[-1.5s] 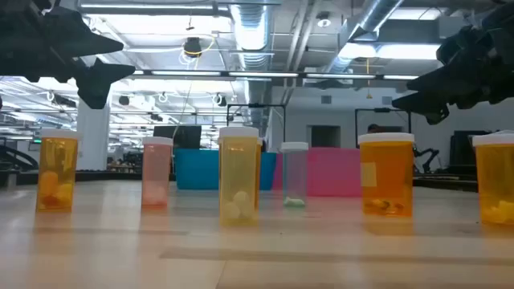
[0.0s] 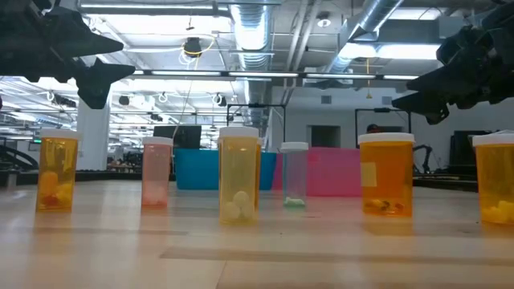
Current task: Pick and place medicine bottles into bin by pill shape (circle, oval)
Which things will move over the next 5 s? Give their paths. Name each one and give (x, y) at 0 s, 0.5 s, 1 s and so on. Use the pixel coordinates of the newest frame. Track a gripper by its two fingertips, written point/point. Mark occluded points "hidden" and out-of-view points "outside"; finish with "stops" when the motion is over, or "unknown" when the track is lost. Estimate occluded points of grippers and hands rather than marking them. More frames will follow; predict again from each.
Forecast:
robot's left gripper: (130, 73)/(118, 53) (130, 73)/(118, 53) (130, 73)/(118, 52) (132, 78)/(126, 54) (136, 84)/(135, 61) (136, 86)/(137, 62) (133, 34)/(125, 6) (126, 1)/outside outside outside outside
robot's right gripper: (405, 93)/(393, 109) (405, 93)/(393, 109) (405, 93)/(393, 109) (405, 93)/(392, 109) (401, 63)/(390, 92) (399, 60)/(391, 93) (389, 62)/(386, 94) outside/(391, 9) (396, 16)/(392, 46) (377, 63)/(371, 94) (379, 99)/(364, 121)

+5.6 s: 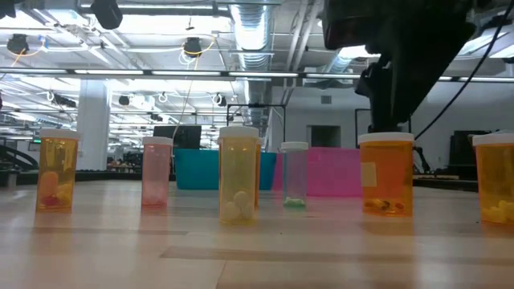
wide orange pill bottle with label: (386, 174) (390, 174) (391, 174) (391, 174) (391, 174) (391, 174) (391, 174) (391, 169) (341, 85) (316, 110) hidden
robot's right gripper: (399, 124)/(379, 144) (363, 59)/(351, 102) outside/(366, 77) (386, 79)/(360, 110) (393, 99)/(366, 121) (390, 149)/(361, 158) (401, 155)/(373, 161) (401, 161)/(382, 163) (338, 62)/(339, 79) (307, 100)/(316, 106) (310, 145)/(320, 147)

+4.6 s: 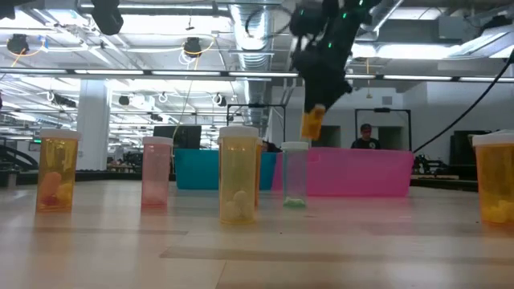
small orange pill bottle: (247, 173) (247, 173) (247, 173) (247, 173) (247, 173) (247, 173) (247, 173) (247, 173) (247, 173) (247, 173) (251, 144)
robot's right gripper: (304, 114)/(314, 118) (312, 149)/(322, 151) (318, 159)/(328, 159) (321, 163)/(332, 161) (319, 162)/(330, 160) (319, 110)/(330, 113) (302, 50)/(310, 69) (256, 67)/(255, 91) (241, 115)/(237, 133) (232, 145)/(231, 154) (237, 159)/(236, 162)

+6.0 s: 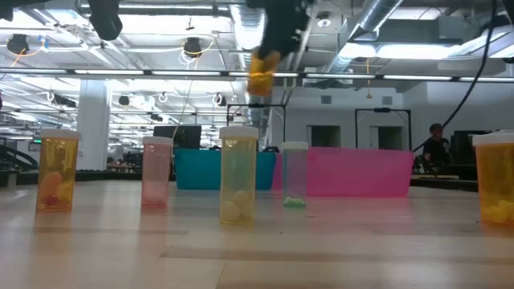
robot's right gripper: (259, 61)/(262, 71) (284, 109)/(289, 112) (290, 149)/(297, 149) (291, 157)/(298, 156) (292, 159)/(300, 158) (292, 159)/(301, 158) (281, 104)/(288, 108) (255, 24)/(259, 42) outside/(212, 30) (116, 1)/(132, 33) (44, 36)/(79, 63)

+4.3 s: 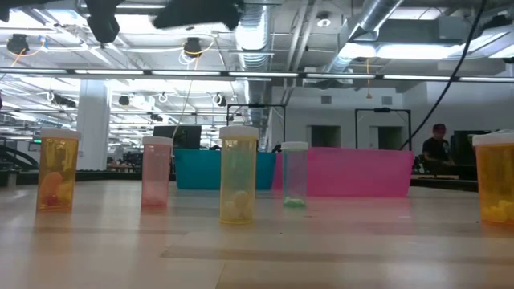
amber bottle with colorful pills: (57, 170) (57, 170) (57, 170) (57, 170) (55, 170) (55, 170) (55, 170) (60, 136) (109, 92) (216, 104) (323, 116)
robot's right gripper: outside/(153, 26) (73, 8)/(101, 39) (12, 79)/(56, 96) (46, 104)/(78, 112) (45, 134)/(76, 138) (37, 151)/(67, 154) (40, 147)/(64, 150) (47, 148)/(59, 150) (137, 37)/(140, 47) (281, 43)/(282, 50) (319, 105)/(322, 108)

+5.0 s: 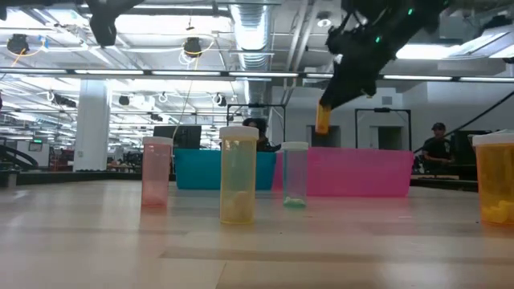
robot's left gripper: outside (144, 7)/outside (144, 7)/outside (144, 7)/outside (144, 7)/outside (144, 6)/outside (144, 8)/outside (143, 11)/outside (143, 17)/outside stops
robot's right gripper: (319, 105)/(322, 108) (299, 147)/(303, 148) (296, 164)/(300, 165) (294, 165)/(301, 165) (295, 129)/(305, 133) (255, 37)/(262, 52) outside outside outside outside outside

